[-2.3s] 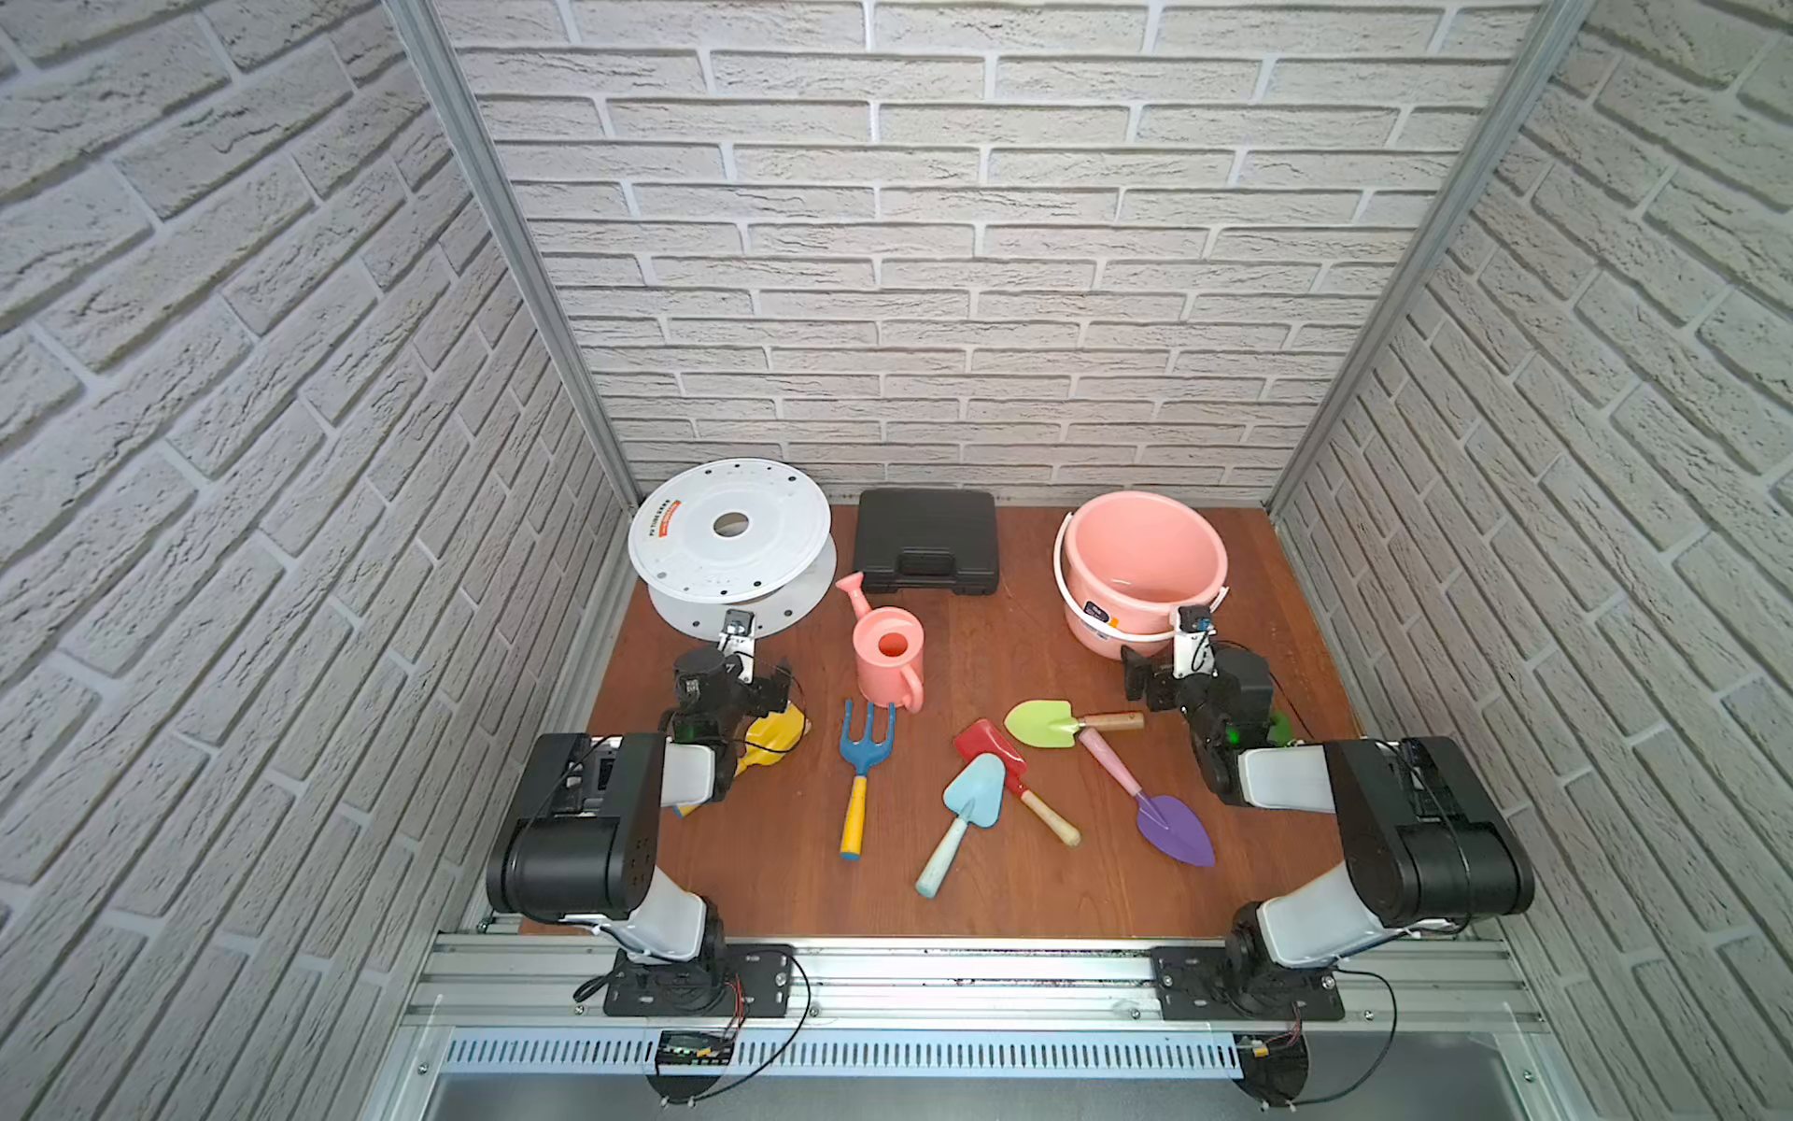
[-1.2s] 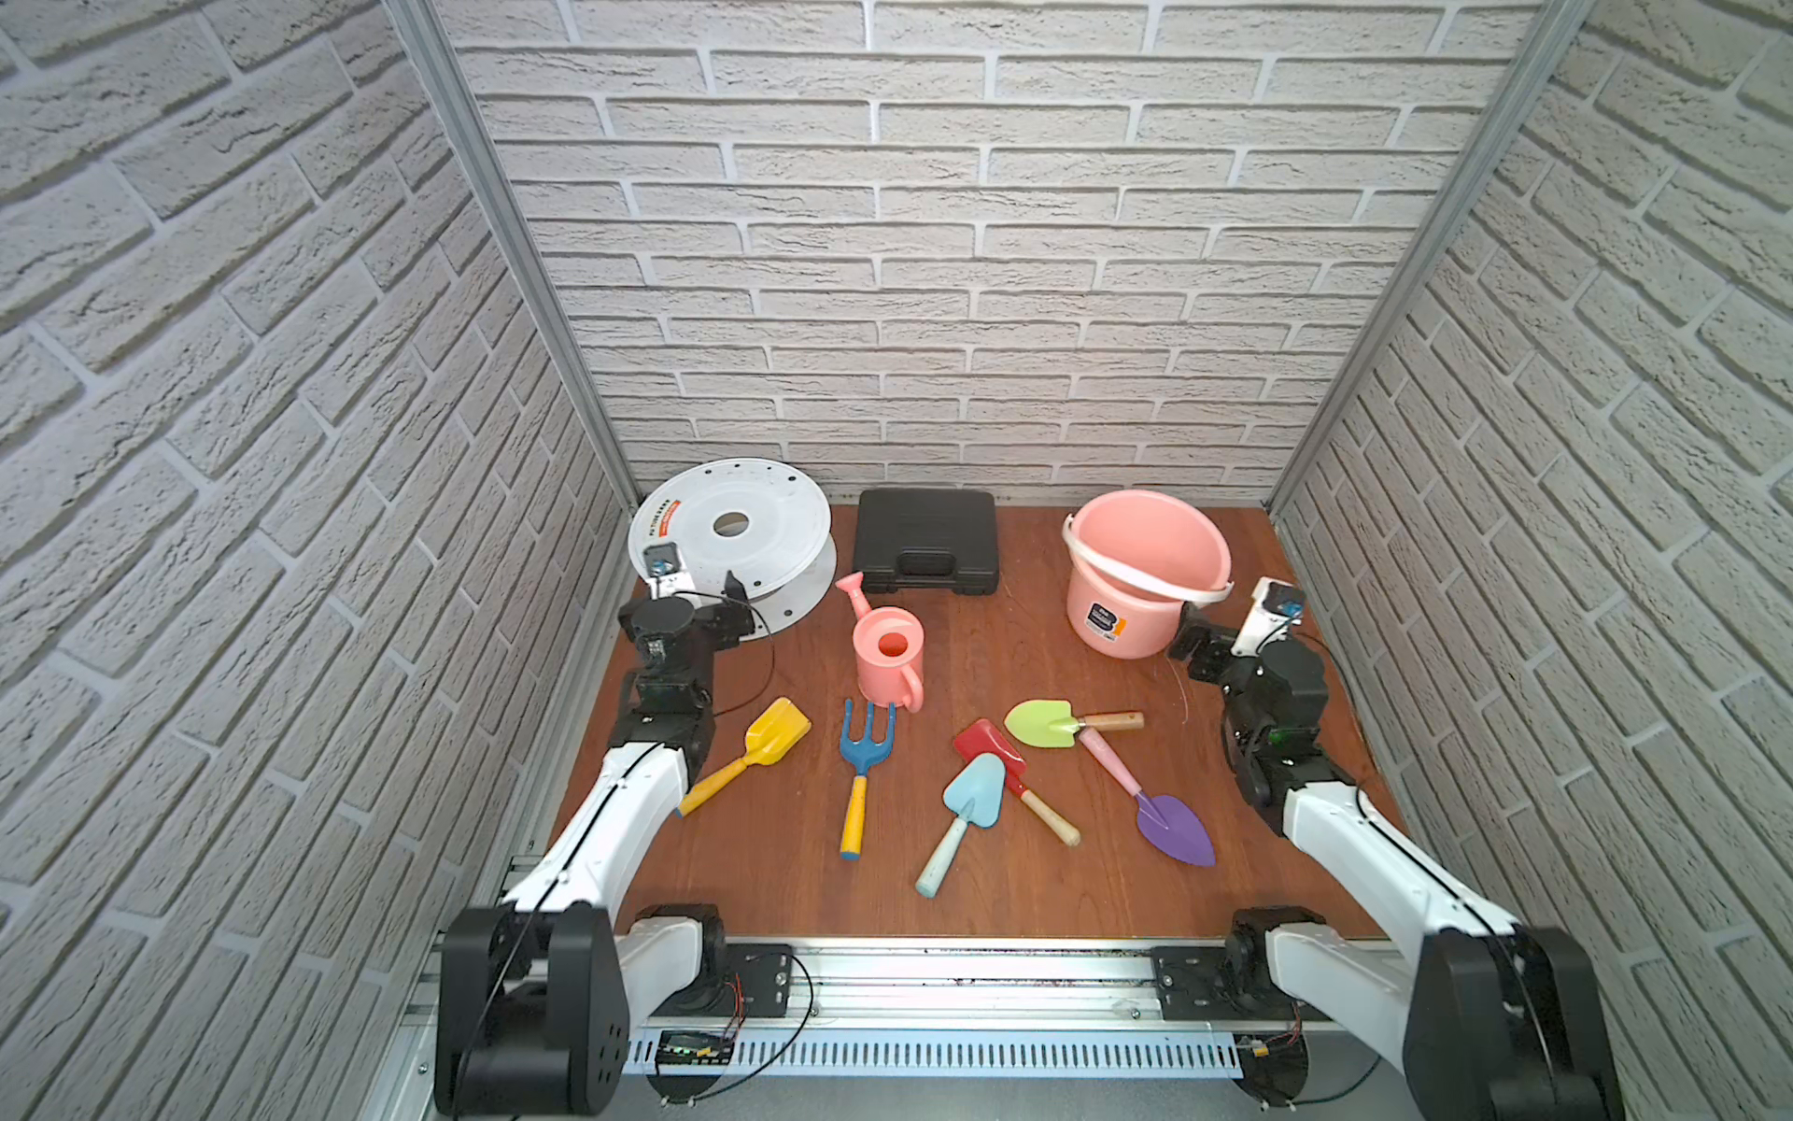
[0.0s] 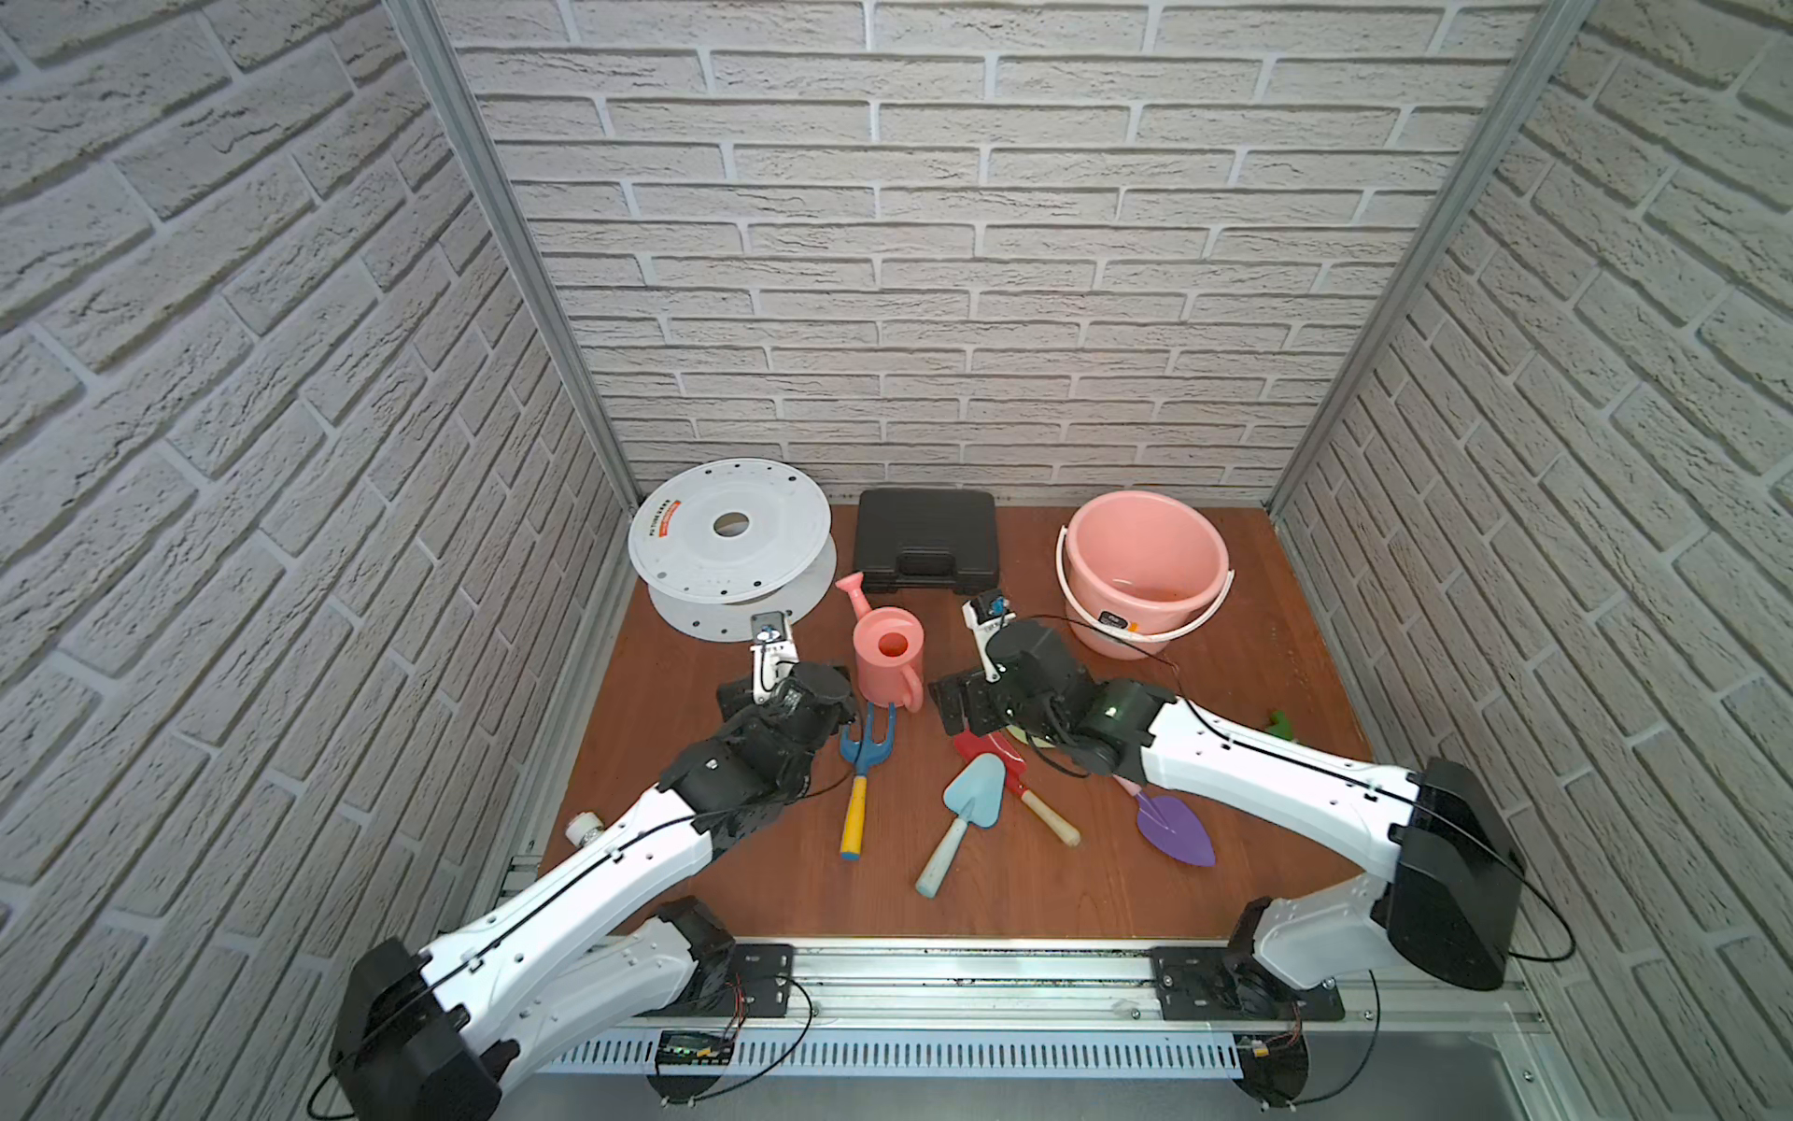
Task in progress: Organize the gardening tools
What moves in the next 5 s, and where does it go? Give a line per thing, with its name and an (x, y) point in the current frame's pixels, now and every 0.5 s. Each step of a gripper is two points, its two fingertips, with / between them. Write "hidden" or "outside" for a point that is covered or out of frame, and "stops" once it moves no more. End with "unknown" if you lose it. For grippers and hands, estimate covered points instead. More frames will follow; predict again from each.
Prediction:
pink watering can: (885, 650) (885, 650) (885, 645) (884, 644) (883, 647) (883, 645) (905, 603) (1027, 573) (1150, 543) (1272, 513) (1234, 529)
robot's left gripper: (751, 677)/(829, 664) (698, 709)/(774, 681) (702, 709)/(778, 682) (703, 709)/(779, 682) (705, 709)/(780, 682) (705, 709)/(780, 683) (715, 705)/(790, 682) (764, 695)/(839, 687) (783, 694)/(857, 692) stops
robot's right gripper: (934, 684)/(999, 661) (871, 681)/(916, 660) (877, 691)/(912, 673) (875, 681)/(913, 659) (897, 673)/(930, 656) (904, 674)/(915, 668) (934, 642)/(947, 635) (1072, 580)/(1089, 576) (1217, 549)/(1235, 550) (1267, 554)/(1283, 558) (1240, 570)/(1254, 572)

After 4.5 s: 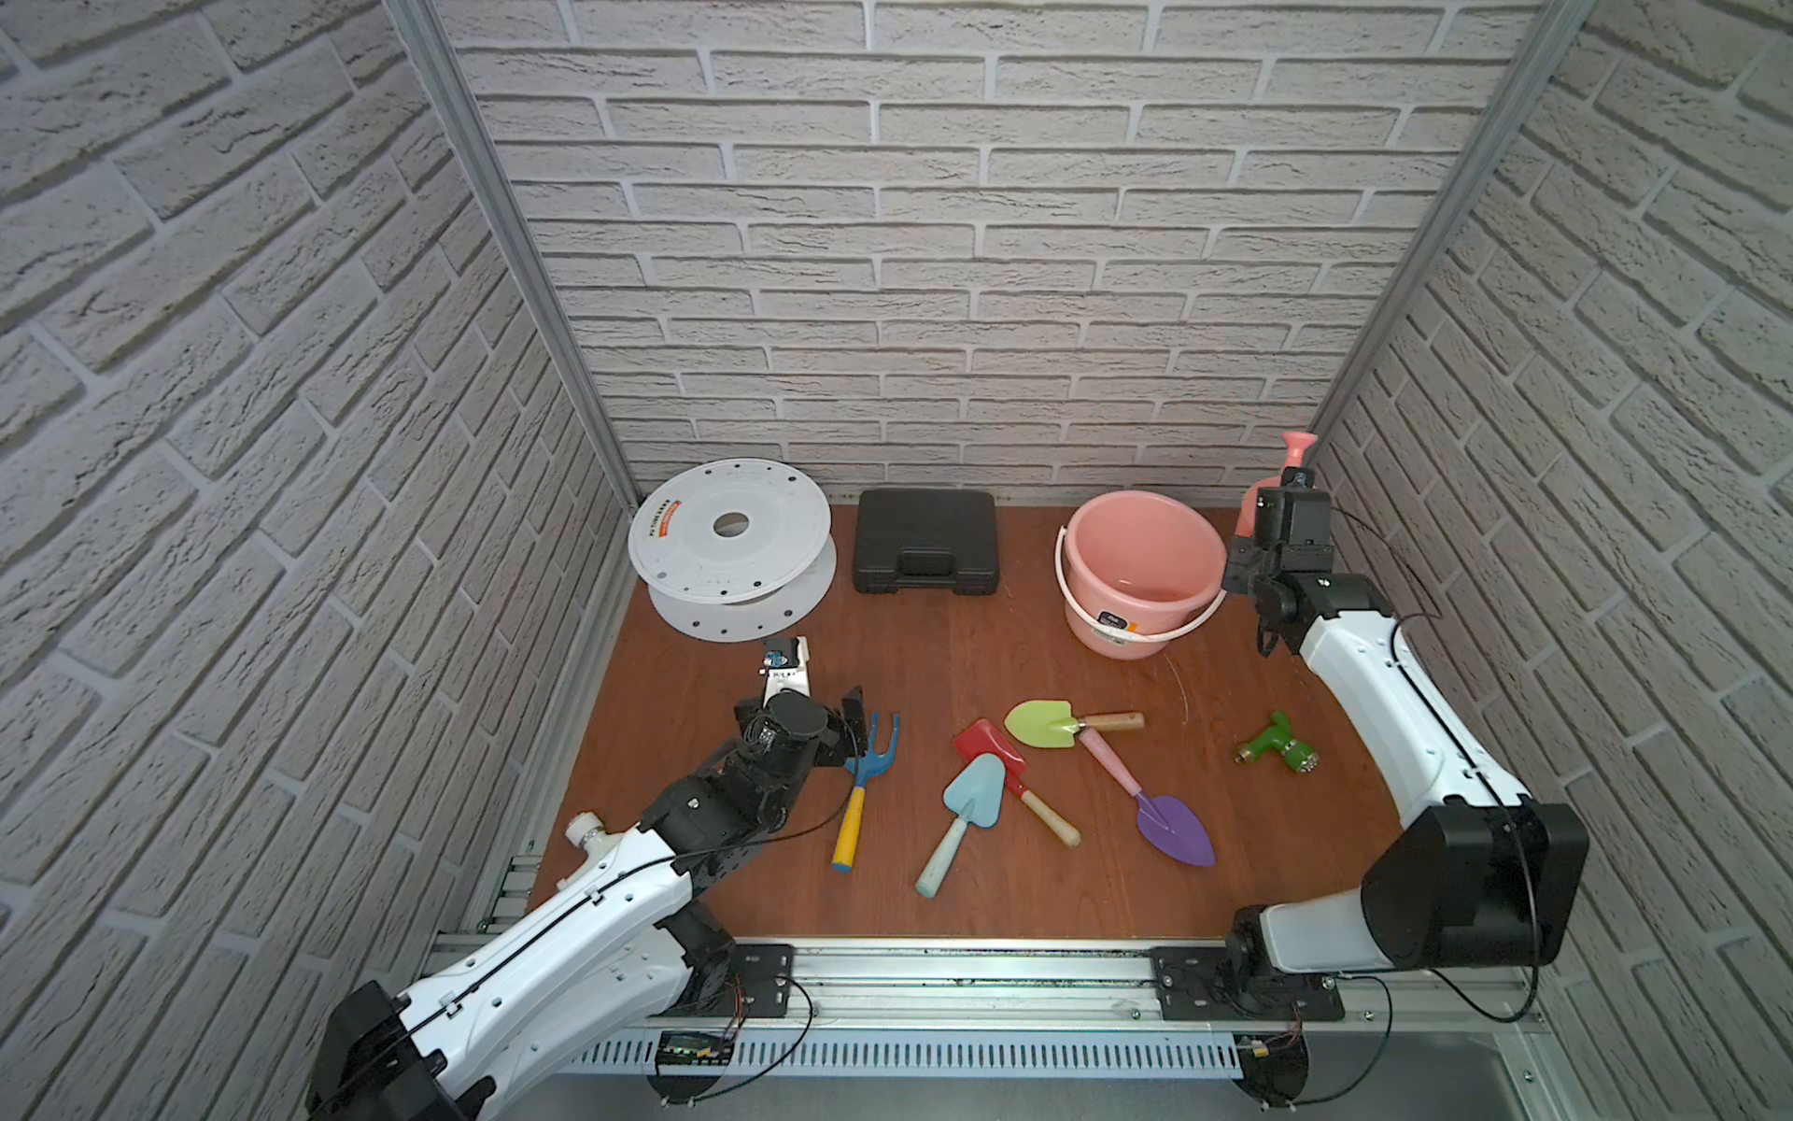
pink watering can: (1272, 513) (1234, 529) (1200, 550) (1183, 582) (1182, 599) stops
pink bucket: (1143, 572) (1123, 572) (1088, 577) (1070, 580) stops
robot's left gripper: (786, 694)/(859, 692) (790, 697)/(864, 696) (790, 697)/(864, 697) (787, 697)/(861, 695) (787, 696)/(861, 695) (787, 697)/(861, 695) (787, 697)/(861, 695) (785, 698)/(859, 698) (731, 705)/(807, 689) (670, 766)/(733, 720) (704, 780)/(763, 737)
robot's right gripper: (1267, 554)/(1283, 558) (1240, 570)/(1254, 572) (1192, 594)/(1205, 596) (1186, 609)/(1199, 610) (1194, 625)/(1207, 625) (1192, 625)/(1207, 625) (1202, 622)/(1233, 625) (1142, 608)/(1209, 624) (1084, 645)/(1147, 648) (1067, 650)/(1126, 650) (1064, 649)/(1122, 648)

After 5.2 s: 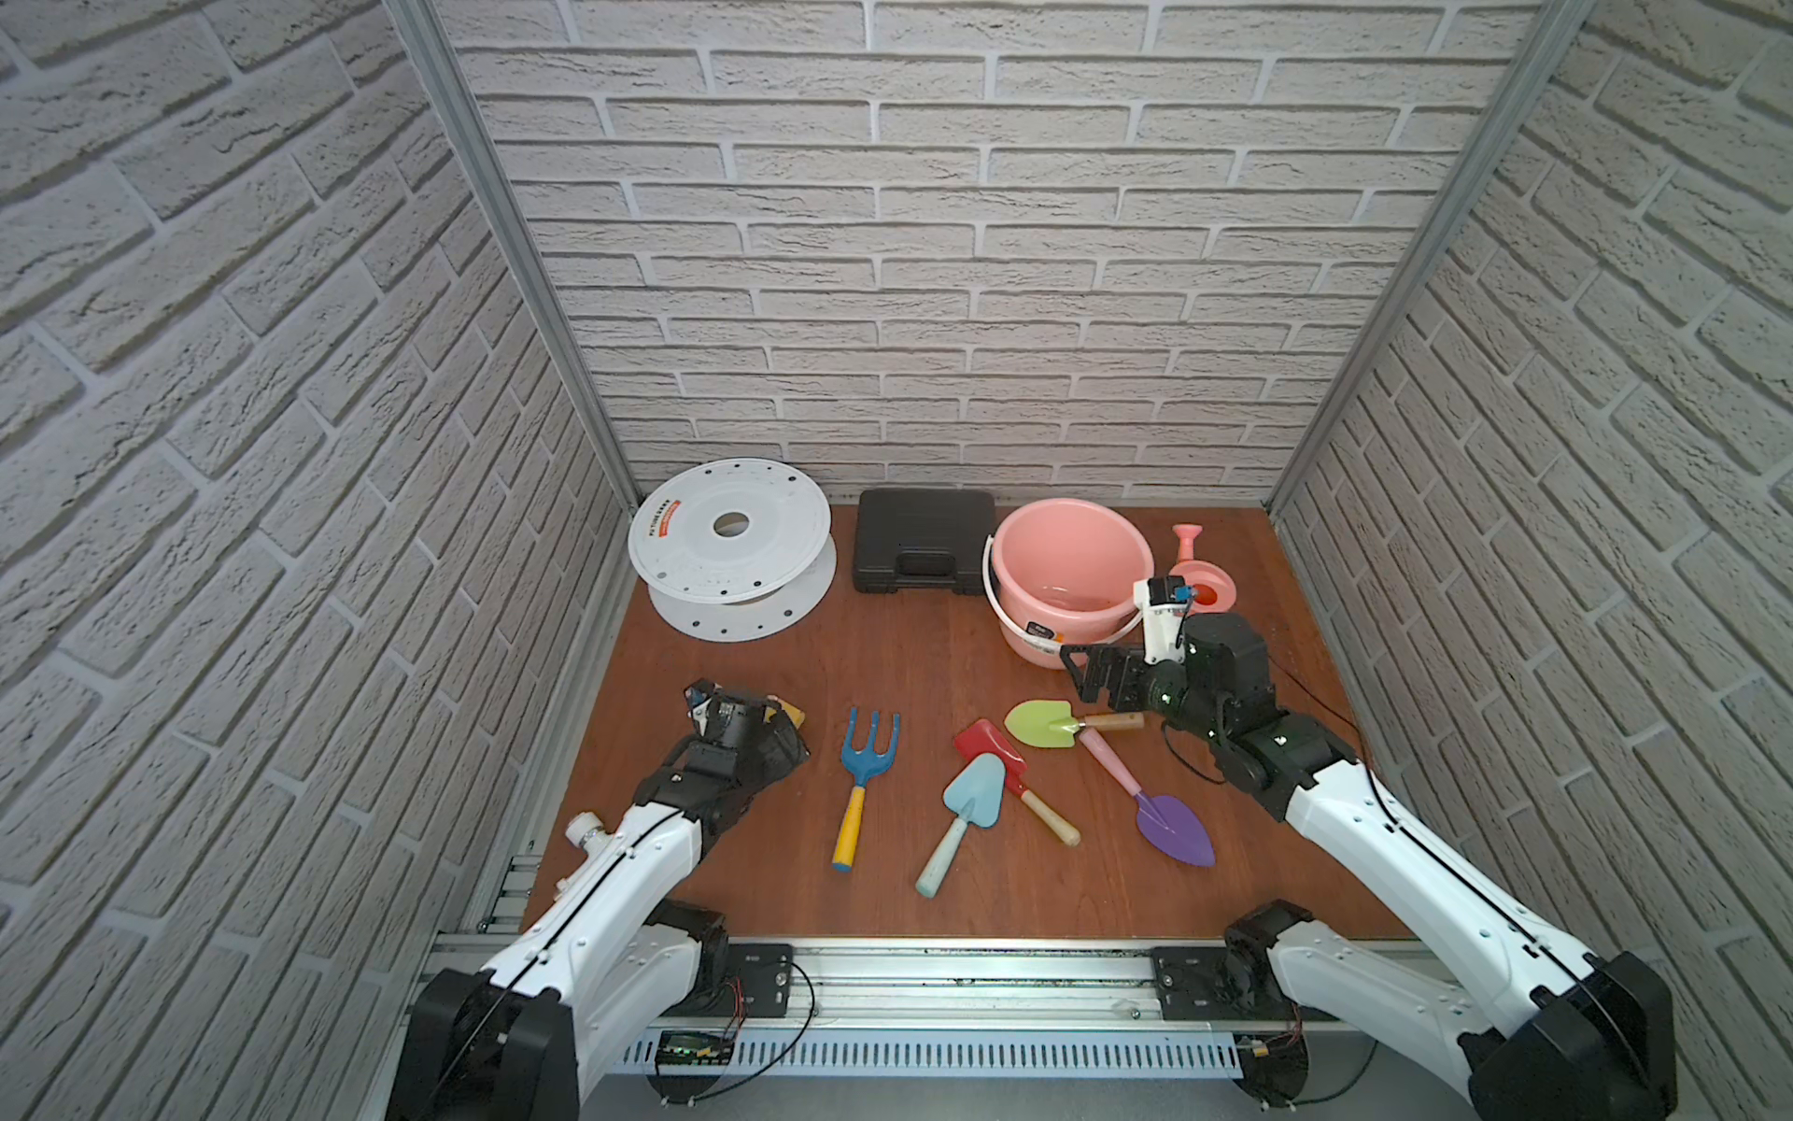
yellow shovel: (754, 751) (753, 753) (754, 761) (767, 767) (767, 762) (778, 752) (815, 695) (956, 581) (1039, 575) hidden hidden
robot's left gripper: (732, 774)/(791, 735) (703, 771)/(770, 735) (731, 779)/(790, 740) (744, 796)/(809, 768) (770, 785)/(804, 775) (779, 791)/(793, 786) (811, 717)/(827, 714) (969, 589)/(985, 593) (1036, 564)/(1050, 570) (1015, 566)/(1055, 580) (975, 568)/(1032, 587)

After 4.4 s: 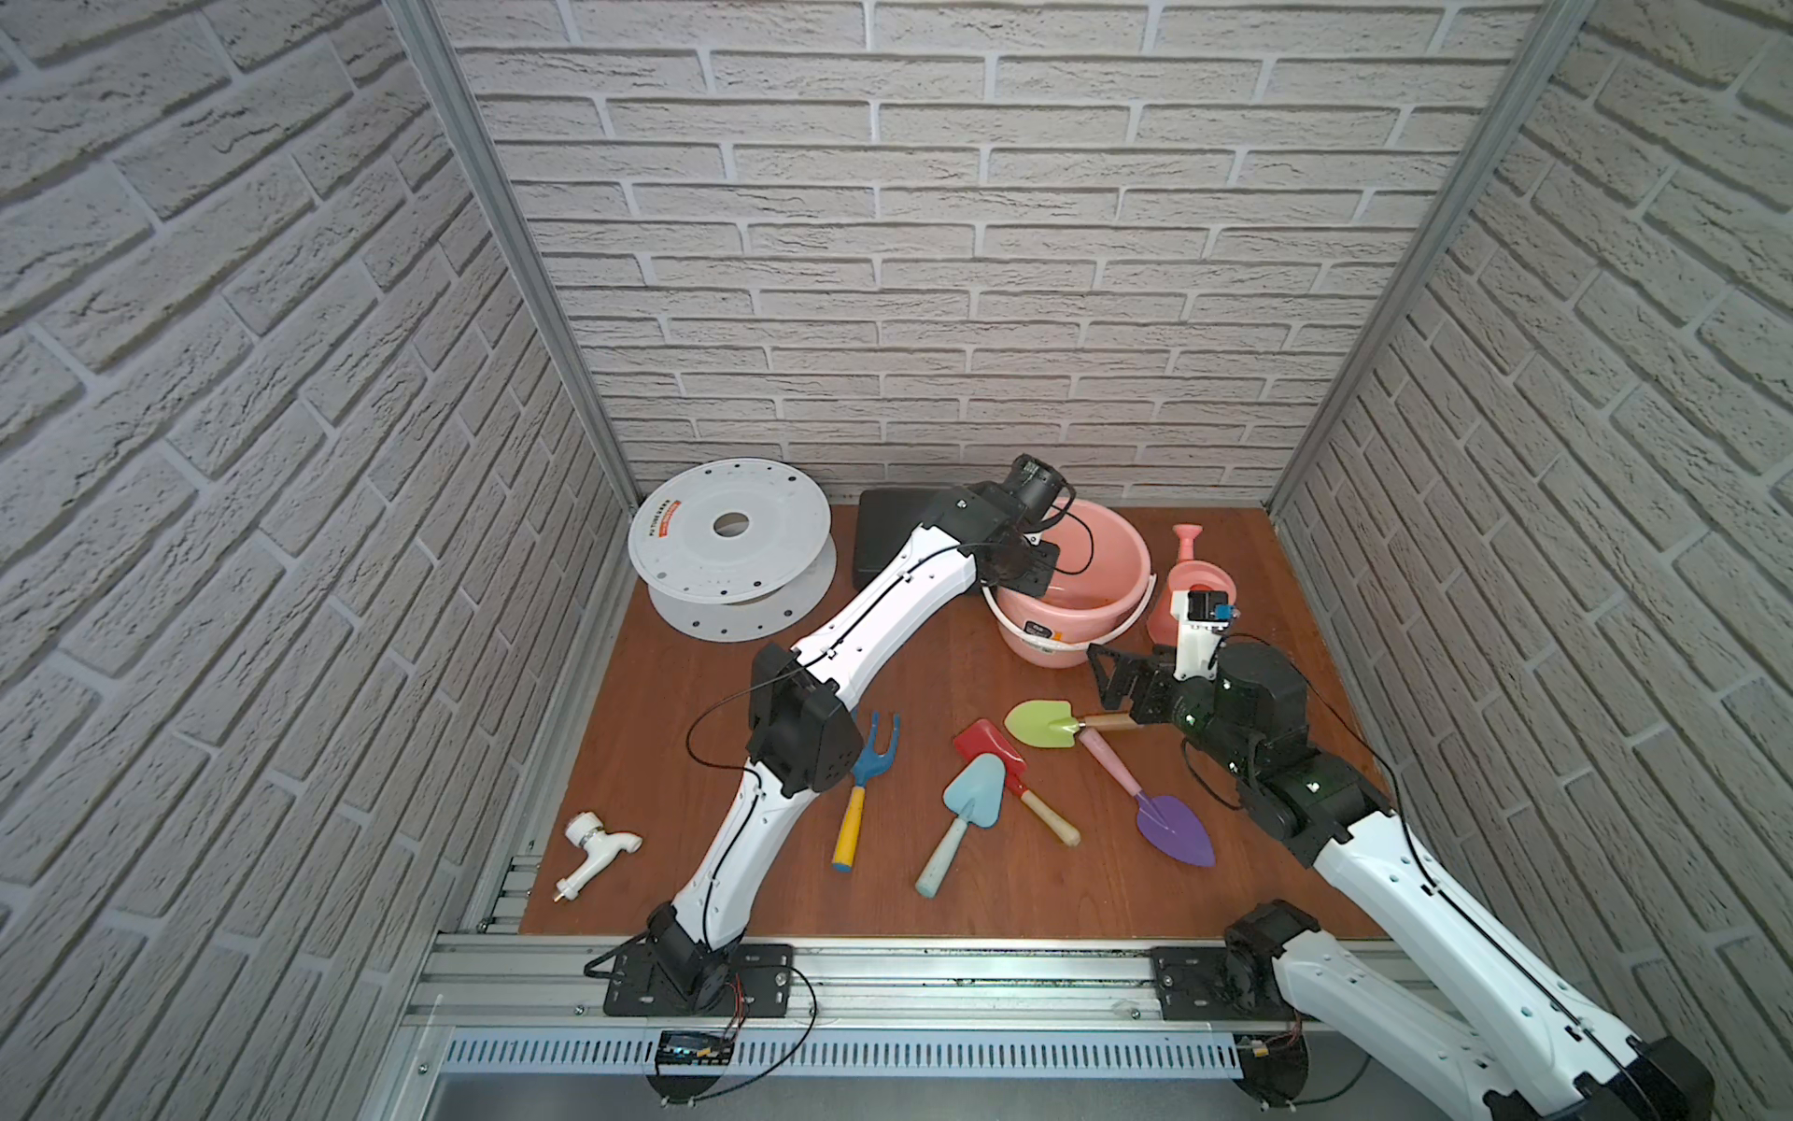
blue garden fork with yellow handle: (860, 785) (860, 785) (860, 785) (860, 785) (860, 785) (860, 785) (868, 779) (916, 743) (983, 684) (997, 674) (1006, 667)
robot's left gripper: (1018, 568)/(1049, 579) (992, 563)/(1045, 580) (910, 609)/(972, 627) (894, 630)/(967, 649) (825, 718)/(899, 734) (823, 791)/(866, 803) (844, 829)/(859, 833) (892, 773)/(908, 780) (966, 718)/(983, 728) (985, 715)/(1001, 725) (986, 716)/(1003, 726)
robot's right gripper: (1090, 648)/(1152, 649) (1091, 648)/(1152, 650) (1083, 649)/(1141, 650) (1073, 654)/(1131, 655) (1063, 659)/(1121, 658) (1059, 662)/(1117, 660) (1058, 663)/(1116, 660) (1046, 665)/(1086, 661) (1011, 691)/(1028, 686) (996, 685)/(1013, 682) (996, 673)/(1002, 672)

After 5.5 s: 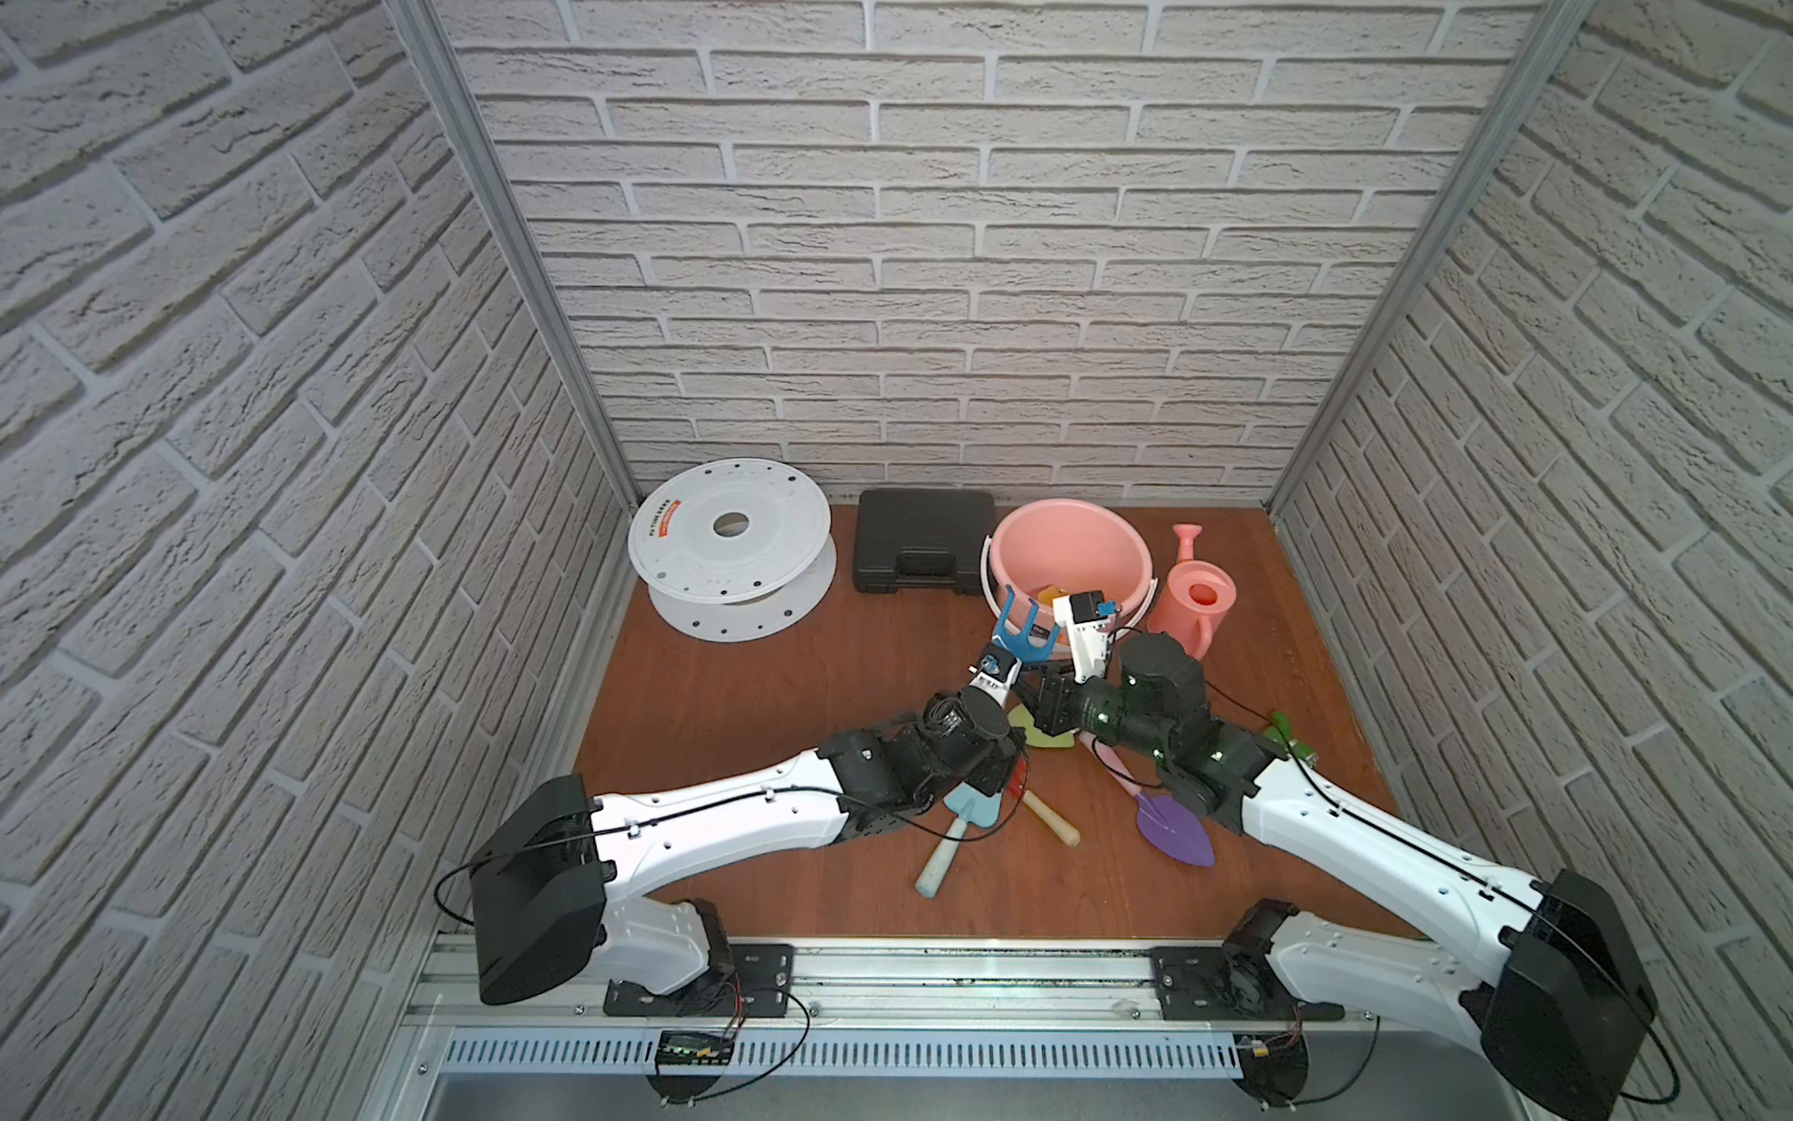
blue garden fork with yellow handle: (1009, 667) (1067, 583) (1084, 527) (1070, 563) (1067, 577) stops
light blue trowel: (964, 816) (964, 816) (964, 816) (964, 816) (964, 816) (964, 816) (964, 821) (966, 820) (968, 819) (972, 799) (974, 764)
robot's left gripper: (977, 708)/(1022, 734) (899, 699)/(972, 732) (850, 720)/(922, 746) (839, 727)/(909, 752) (857, 740)/(924, 767) (912, 791)/(947, 817) (913, 839)/(946, 864) (915, 834)/(960, 857) (945, 857)/(989, 869) (949, 841)/(967, 847) (950, 794)/(967, 807)
robot's right gripper: (1001, 671)/(1007, 670) (1062, 587)/(1071, 585) (1087, 517)/(1096, 517) (1069, 539)/(1108, 541) (1091, 577)/(1131, 579) (1093, 623)/(1132, 626) (1097, 624)/(1136, 627) (1096, 627)/(1134, 630) (1103, 628)/(1141, 630) (1081, 633)/(1116, 634) (1005, 659)/(1032, 655)

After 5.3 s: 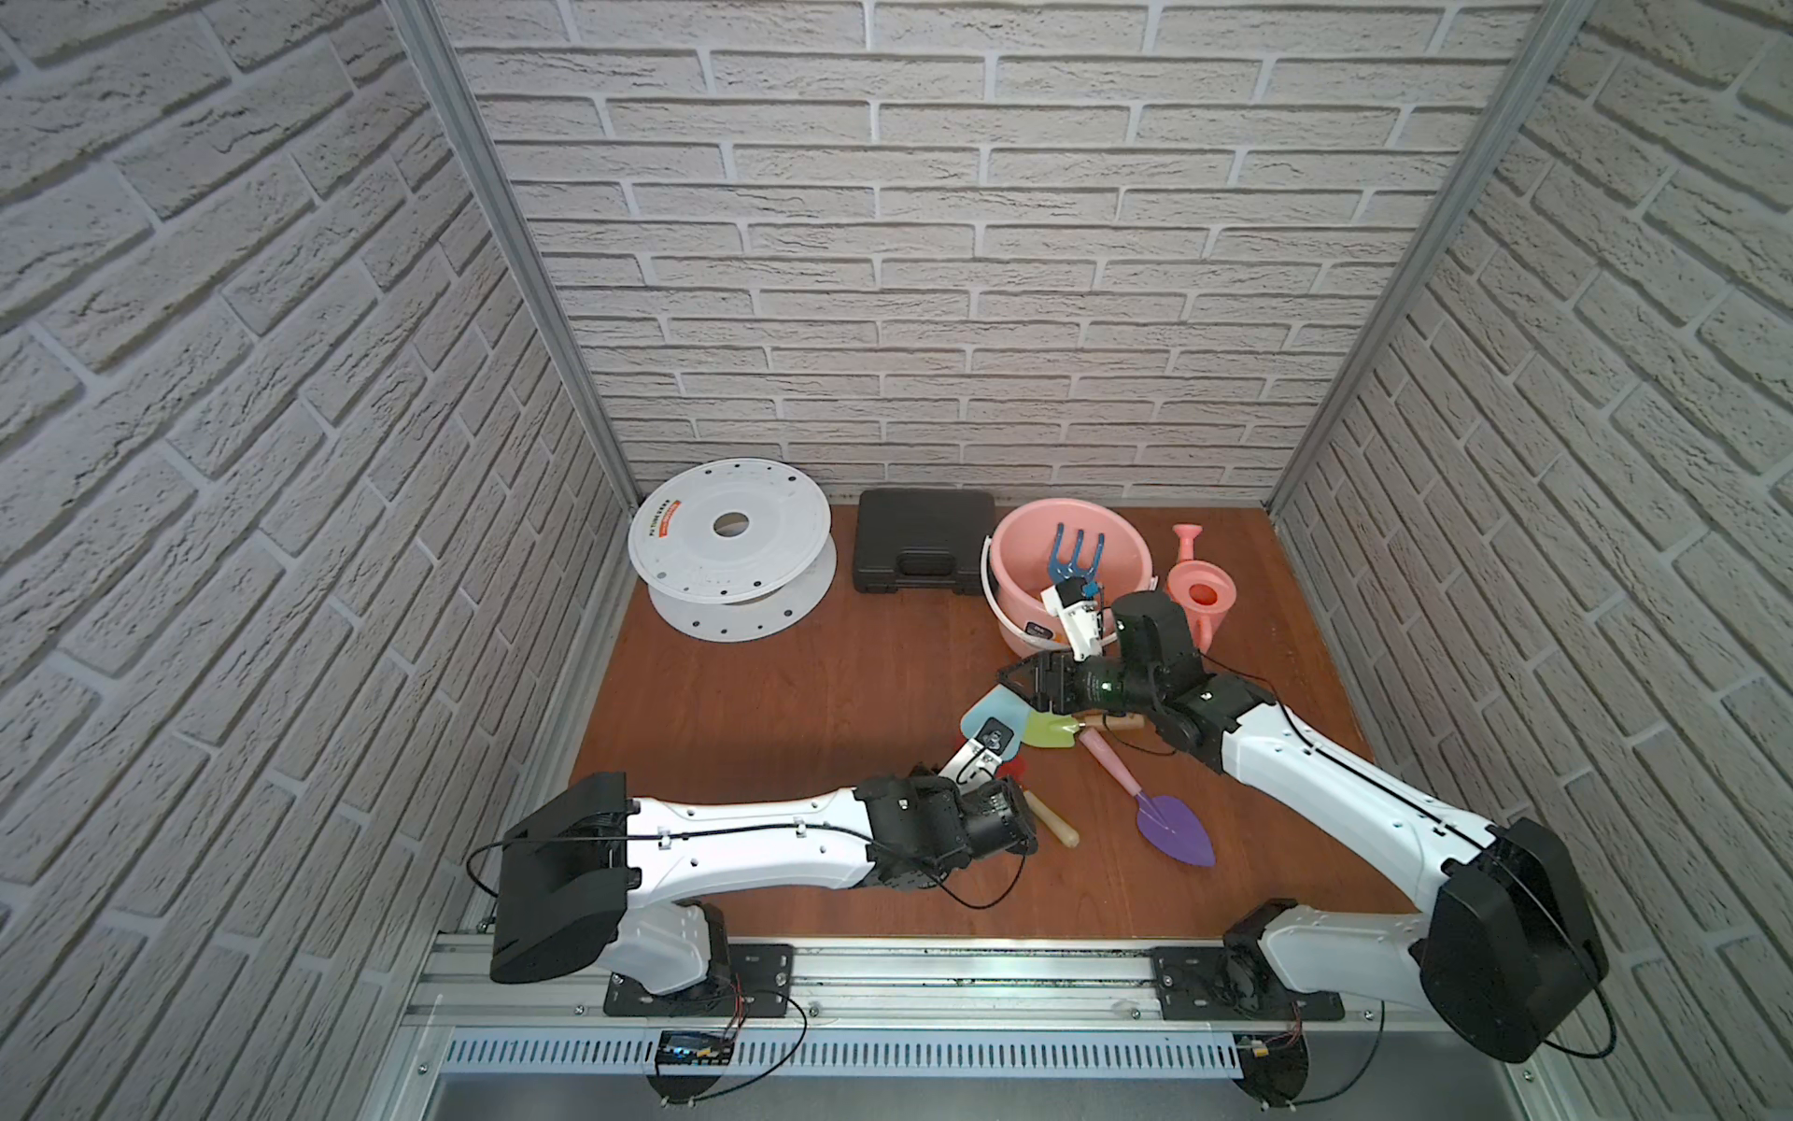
light blue trowel: (972, 754) (972, 757) (1011, 681) (1081, 574) (1080, 568) (1076, 587) stops
red shovel with wooden handle: (1011, 776) (1011, 776) (1011, 776) (1011, 776) (1011, 776) (1011, 776) (1011, 776) (1011, 776) (991, 756) (994, 745) (1009, 740)
robot's left gripper: (945, 783)/(962, 796) (940, 784)/(957, 797) (914, 744)/(981, 789) (881, 743)/(950, 780) (865, 743)/(935, 772) (855, 742)/(925, 766) (845, 746)/(916, 763) (851, 751)/(920, 765) (882, 758)/(930, 764) (952, 725)/(973, 727) (979, 712)/(983, 713)
robot's right gripper: (998, 676)/(1020, 673) (997, 695)/(1000, 694) (1029, 650)/(1033, 648) (1134, 531)/(1139, 530) (1103, 498)/(1108, 496) (1078, 537)/(1121, 525) (1026, 736)/(1060, 718) (1018, 822)/(1047, 805) (1020, 817)/(1032, 809) (1009, 802)/(1020, 792) (1016, 799)/(1039, 779)

